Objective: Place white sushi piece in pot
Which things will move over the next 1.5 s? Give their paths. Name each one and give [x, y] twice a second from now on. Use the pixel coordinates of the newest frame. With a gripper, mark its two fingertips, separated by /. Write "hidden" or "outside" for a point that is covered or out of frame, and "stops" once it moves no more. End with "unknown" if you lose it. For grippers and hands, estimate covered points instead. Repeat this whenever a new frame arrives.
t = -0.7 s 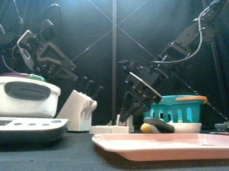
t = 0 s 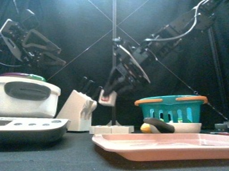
white sushi piece with red center: [108, 98] [68, 73] hidden hidden
left gripper: [60, 50]/[65, 63] [45, 68]/[50, 77] stops
right gripper: [104, 95]/[113, 95] [64, 70]/[75, 72] [54, 69]/[67, 76] [45, 68]/[59, 81]

